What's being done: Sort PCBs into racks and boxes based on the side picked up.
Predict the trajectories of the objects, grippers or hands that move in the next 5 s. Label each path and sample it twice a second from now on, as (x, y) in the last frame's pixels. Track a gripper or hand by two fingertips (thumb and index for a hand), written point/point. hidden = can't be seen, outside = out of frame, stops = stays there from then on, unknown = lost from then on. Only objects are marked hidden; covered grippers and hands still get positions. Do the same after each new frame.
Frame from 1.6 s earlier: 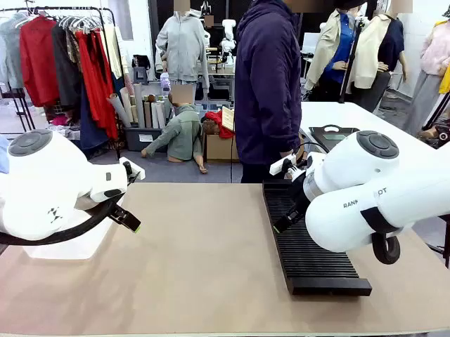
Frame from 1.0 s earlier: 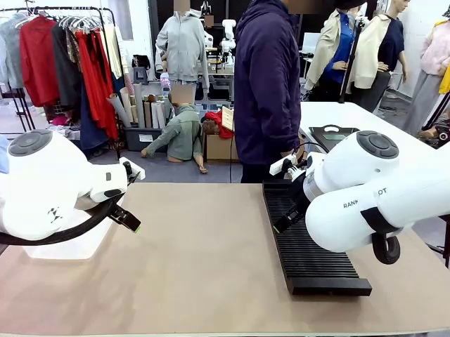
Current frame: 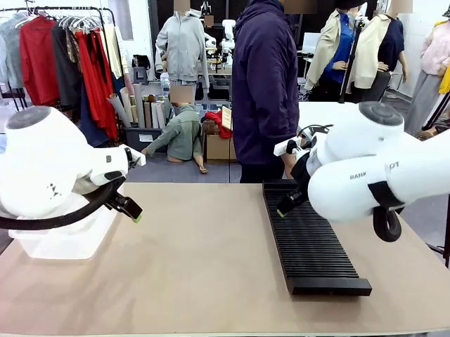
black tray with handles: hidden hidden (345, 141) (307, 140) (269, 140) (238, 152) (207, 164) (202, 167) (206, 166) (205, 167) (202, 167)
green circuit board: hidden hidden hidden hidden (247, 142) (218, 153) (188, 164) (185, 164) (191, 158) (198, 159) (200, 162)
green circuit board: hidden hidden hidden hidden (282, 138) (255, 150) (228, 162) (226, 164) (229, 164) (226, 164) (223, 163)
hand on the left: (296, 170)/(290, 178) (326, 158)/(321, 166) (356, 146)/(352, 154) (288, 142)/(285, 149) (221, 138)/(219, 144) (212, 147)/(194, 154) (202, 155)/(169, 164) (196, 159)/(170, 162) (191, 152)/(185, 150) (196, 150)/(203, 145) (200, 151)/(206, 145)
hand on the right: outside outside outside outside (298, 128)/(304, 132) (275, 142)/(279, 148) (251, 155)/(255, 164) (249, 158)/(252, 167) (252, 158)/(255, 167) (249, 157)/(252, 166) (245, 155)/(248, 164)
robot's left gripper: (138, 221)/(115, 208) (131, 199)/(106, 190) (124, 183)/(102, 184) (115, 159)/(103, 172) (91, 144)/(91, 166) (71, 140)/(75, 165) (71, 144)/(75, 168) stops
robot's right gripper: (303, 200)/(280, 214) (306, 192)/(278, 197) (305, 182)/(277, 173) (316, 169)/(298, 148) (335, 154)/(330, 126) (348, 156)/(349, 127) stops

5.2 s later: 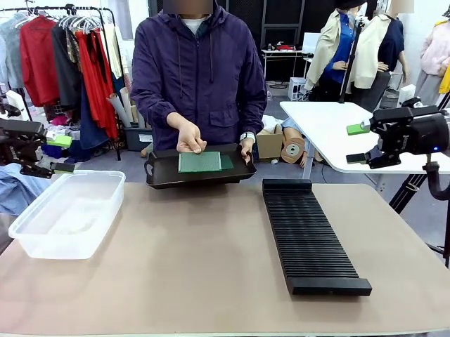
black tray with handles: (201, 166) (199, 170) (199, 170) (201, 171) (203, 172) (206, 174) stops
green circuit board: (200, 162) (198, 164) (199, 168) (202, 171) (209, 175) (216, 179) (220, 181) (223, 181) stops
green circuit board: (222, 163) (221, 166) (222, 167) (224, 168) (227, 170) stops
hand on the left: (199, 152)/(205, 145) (198, 154)/(205, 147) (198, 157)/(205, 150) (201, 160)/(208, 154) (208, 164)/(215, 157) (215, 168)/(222, 161) (219, 169)/(226, 162) (221, 169)/(228, 162) stops
hand on the right: (244, 154)/(247, 164) (243, 159)/(247, 167) (244, 159)/(248, 168) (246, 160)/(250, 170) (250, 163)/(255, 171) (254, 165)/(259, 172) stops
robot's right gripper: (346, 160)/(347, 132) (327, 169)/(332, 143) (311, 175)/(317, 149) (292, 183)/(294, 160) (272, 189)/(274, 167) (257, 193)/(259, 174) (248, 193)/(249, 175) (242, 192)/(243, 174) (236, 192)/(238, 174) (234, 189)/(236, 171) (231, 182)/(233, 170)

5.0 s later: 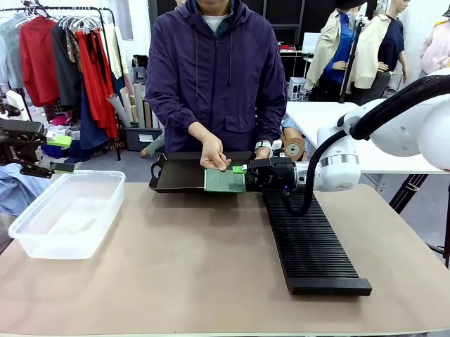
black tray with handles: (208, 172) (208, 172) (208, 172) (207, 172) (206, 173) (203, 172) (200, 171) (197, 174) (199, 173) (202, 170) (205, 168)
green circuit board: (225, 180) (224, 179) (224, 180) (224, 180) (224, 180) (224, 180) (224, 180) (224, 180) (224, 180) (236, 174) (256, 163)
green circuit board: (230, 171) (230, 170) (230, 170) (230, 170) (229, 170) (226, 170) (223, 169) (221, 173) (222, 172) (225, 169) (230, 168)
hand on the left: (224, 169)/(231, 161) (223, 168)/(230, 160) (221, 168)/(229, 160) (221, 168)/(229, 161) (213, 168)/(219, 162) (172, 164)/(171, 167) (154, 166)/(147, 168) (148, 170)/(140, 171) (149, 168)/(141, 169) (153, 165)/(145, 165) (158, 161)/(150, 161)
hand on the right: (256, 163)/(262, 170) (255, 162)/(261, 170) (255, 162)/(261, 170) (254, 162)/(260, 170) (253, 162)/(259, 170) (250, 162)/(256, 169) (247, 161)/(252, 168) (245, 165)/(249, 172) (247, 165)/(251, 172) (252, 162)/(256, 170) (259, 160)/(262, 168)
robot's right gripper: (231, 182)/(233, 170) (230, 177)/(231, 174) (229, 177)/(229, 176) (229, 178)/(229, 177) (229, 178)/(229, 177) (229, 177)/(229, 177) (229, 177)/(229, 177) (229, 177)/(229, 177) (229, 177)/(229, 177) (237, 175)/(237, 175) (258, 160)/(258, 160)

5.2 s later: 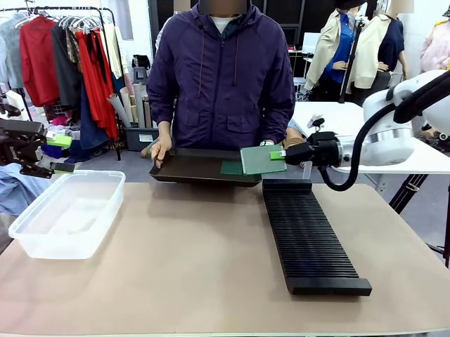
green circuit board: (264, 159) (281, 169) (299, 178) (313, 187) (311, 195) (308, 197) (306, 198) (306, 199) stops
hand on the right: (262, 159)/(264, 168) (257, 161)/(259, 170) (253, 162)/(254, 171) stops
robot's right gripper: (270, 156)/(270, 156) (294, 159)/(294, 159) (314, 170)/(314, 170) (320, 184)/(321, 184) (318, 192)/(318, 192) (315, 194)/(315, 195) (313, 196)/(313, 197) (312, 197)/(312, 198) stops

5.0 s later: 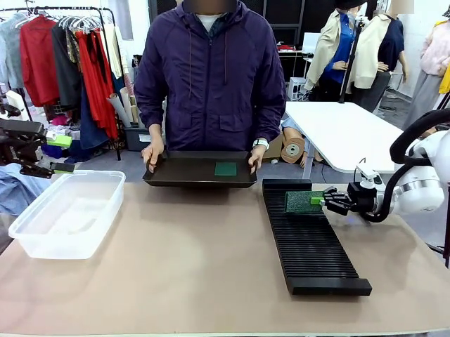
hand on the left: (153, 164)/(145, 164) (152, 165)/(145, 164) (152, 165)/(145, 164) (152, 166)/(144, 165) (153, 167)/(144, 166) (154, 169)/(145, 168) (156, 171)/(145, 169) stops
hand on the right: (250, 164)/(252, 172) (250, 164)/(252, 172) (250, 164)/(252, 172) (250, 164)/(253, 173) (251, 165)/(253, 174) (251, 167)/(253, 176) (237, 164)/(244, 174) (214, 158)/(229, 170) (220, 163)/(229, 170) (221, 164)/(237, 168) (221, 163)/(235, 164)
robot's right gripper: (310, 200)/(310, 200) (310, 200)/(310, 200) (310, 200)/(310, 200) (310, 202)/(310, 202) (309, 203)/(310, 203) (309, 199)/(310, 202) (309, 191)/(313, 202) stops

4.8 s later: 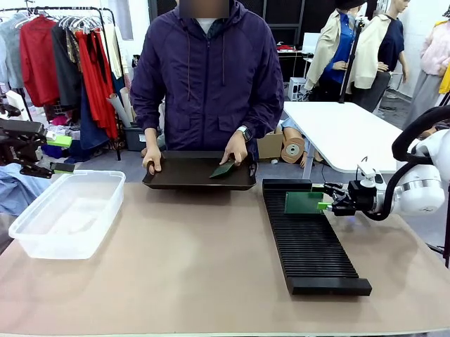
green circuit board: (222, 169) (221, 168) (227, 170) (227, 169) (221, 164) (214, 159) (205, 158) (200, 158) (202, 158) stops
hand on the right: (221, 164)/(236, 164) (222, 161)/(234, 163) (225, 161)/(235, 161) (229, 161)/(238, 162) (220, 154)/(223, 153) (212, 147)/(208, 145) (203, 145)/(199, 142) stops
robot's left gripper: (71, 144)/(74, 168) (71, 144)/(74, 168) (71, 144)/(74, 168) (71, 144)/(74, 168) (71, 144)/(74, 168) (71, 144)/(74, 168) (71, 144)/(74, 168) (71, 144)/(74, 168) (71, 144)/(74, 168) (71, 145)/(75, 168) (100, 144)/(103, 167)
robot's right gripper: (311, 190)/(317, 204) (311, 190)/(317, 204) (304, 173)/(311, 186) (298, 165)/(307, 171) (294, 161)/(303, 152) (298, 165)/(303, 144) (307, 161)/(314, 132) stops

